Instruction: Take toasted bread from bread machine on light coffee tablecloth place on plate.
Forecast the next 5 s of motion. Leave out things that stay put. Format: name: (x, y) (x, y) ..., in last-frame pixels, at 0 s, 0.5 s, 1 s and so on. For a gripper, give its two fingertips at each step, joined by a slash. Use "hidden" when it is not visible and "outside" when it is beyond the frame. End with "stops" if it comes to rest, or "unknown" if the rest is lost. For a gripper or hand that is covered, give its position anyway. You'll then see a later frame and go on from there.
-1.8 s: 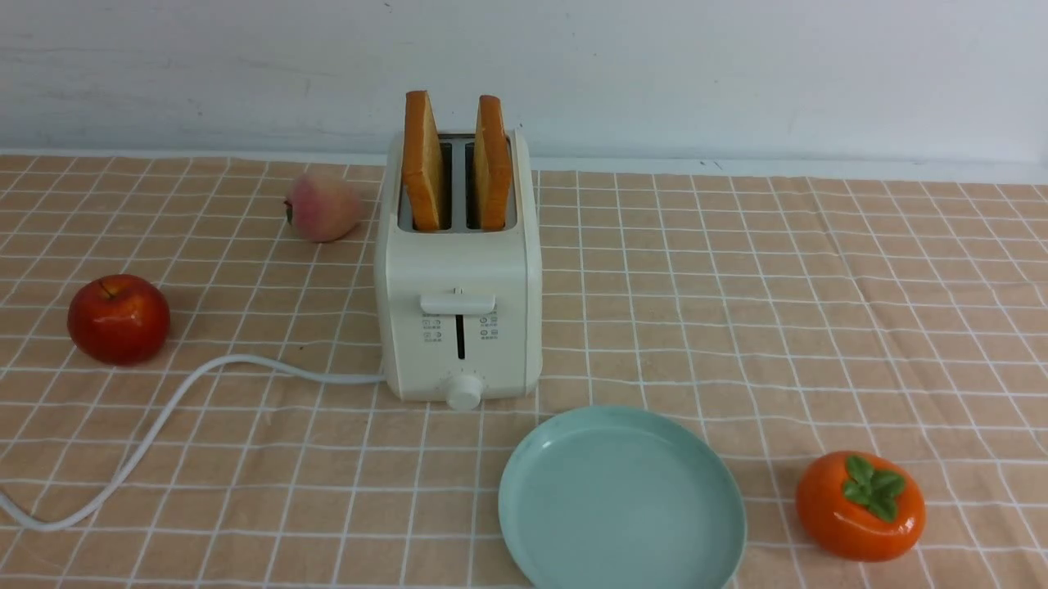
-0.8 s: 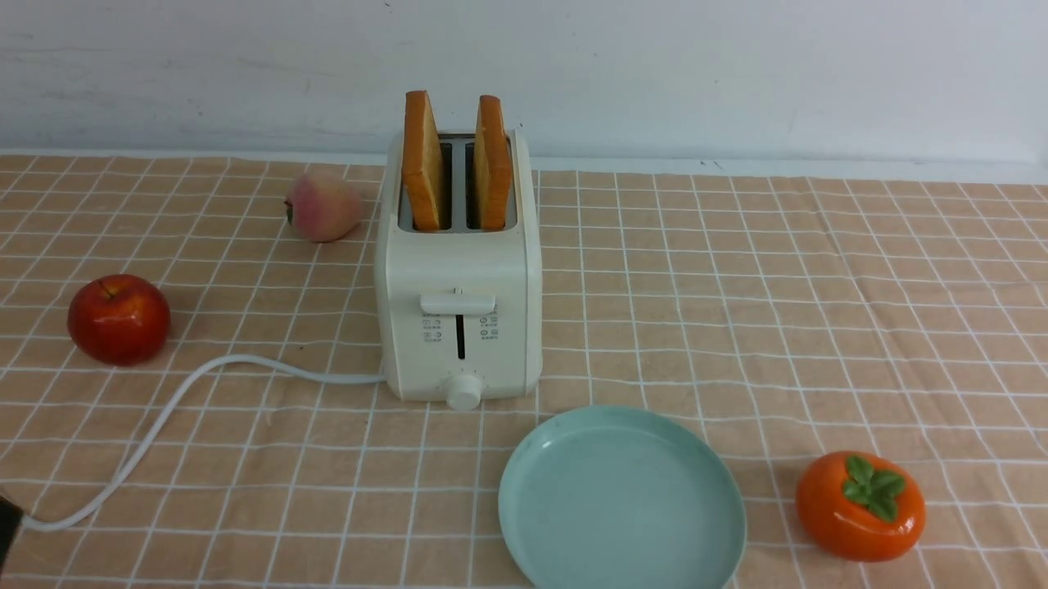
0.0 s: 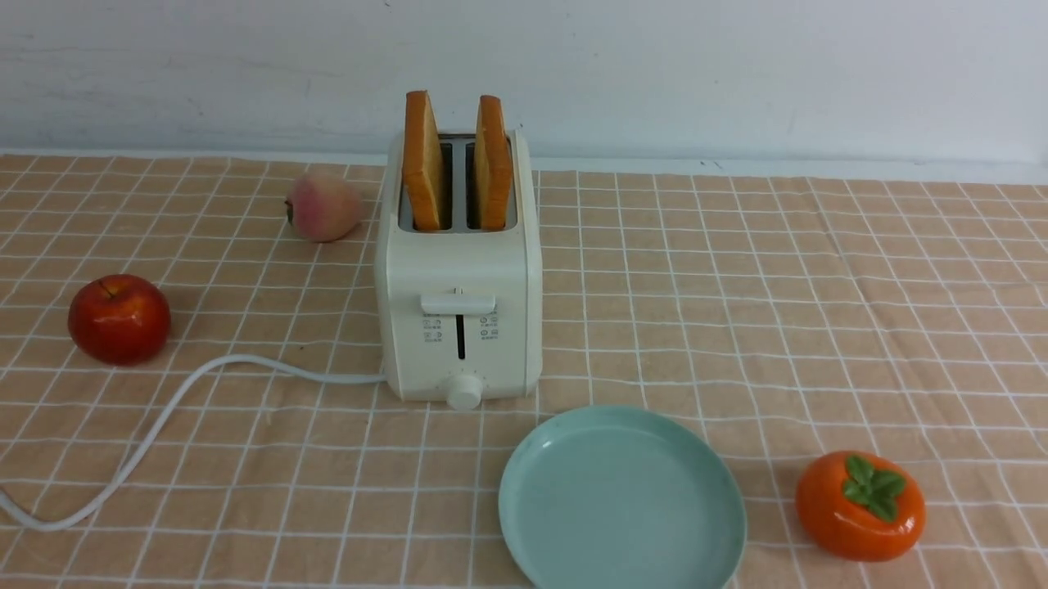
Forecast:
toasted bread slice: (491, 170) (491, 170) (491, 170) (491, 170) (489, 169) (487, 169) (504, 233) (533, 340) (563, 448) (584, 496) (599, 504)
robot's left gripper: outside outside (21, 458)/(73, 432) (105, 528)/(157, 511) (138, 523)/(190, 509) (138, 523)/(189, 509) (133, 529)/(185, 516) (132, 530)/(184, 516) (145, 508)/(196, 494) (151, 508)/(201, 493) (243, 347)/(291, 329)
robot's right gripper: outside outside (878, 304)/(911, 318) (582, 198)/(623, 203) (525, 124)/(586, 132) (473, 150)/(530, 158) (485, 100)/(497, 102) (830, 29)/(844, 31) (624, 403)/(634, 408) (619, 446)/(663, 459) (757, 190)/(809, 203)

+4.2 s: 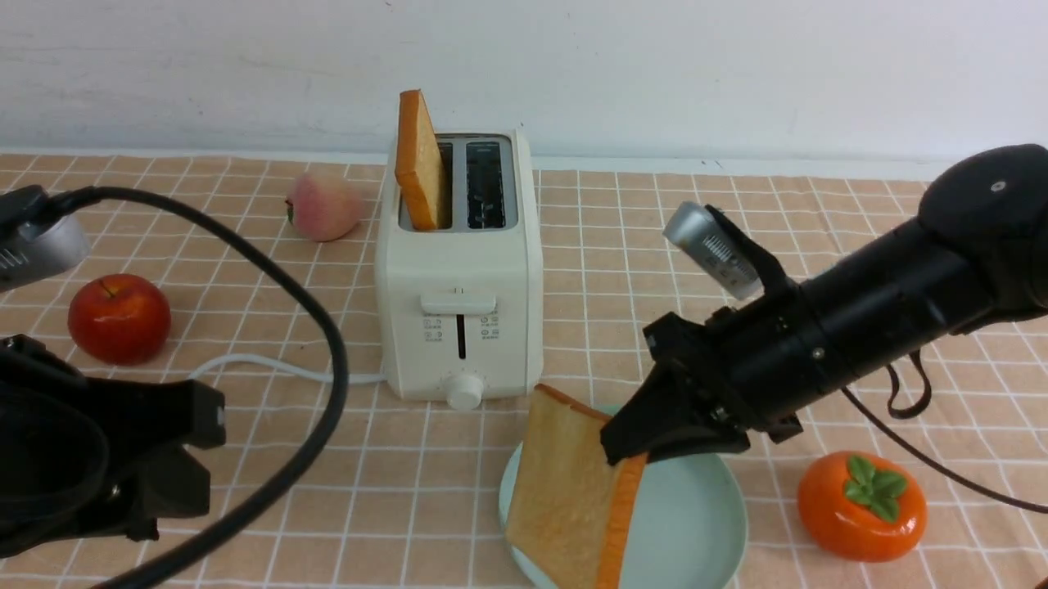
toasted bread slice: (575, 491) (590, 499) (605, 507) (617, 514) stops
toasted bread slice: (419, 167) (419, 167) (419, 167) (421, 168) (421, 169) (395, 134) (542, 211) (663, 476) (646, 496) (637, 507) (637, 507)
robot's left gripper: (146, 506)/(197, 492) (175, 473)/(223, 459) (276, 248)/(336, 230) (396, 140)/(450, 132) (400, 153)/(448, 146) (397, 134)/(408, 133) (496, 159)/(509, 158) (632, 444)/(642, 441) (569, 492)/(646, 483) (319, 384)/(385, 373) (219, 462)/(219, 462)
robot's right gripper: (604, 443)/(614, 448) (668, 349)/(735, 366) (841, 159)/(886, 161) (963, 163)/(1011, 146) (966, 170)/(1013, 151) (966, 172)/(1013, 153) (966, 172)/(1013, 153) (966, 173)/(1013, 154) (966, 172)/(1012, 154) (979, 238)/(1043, 223) outside

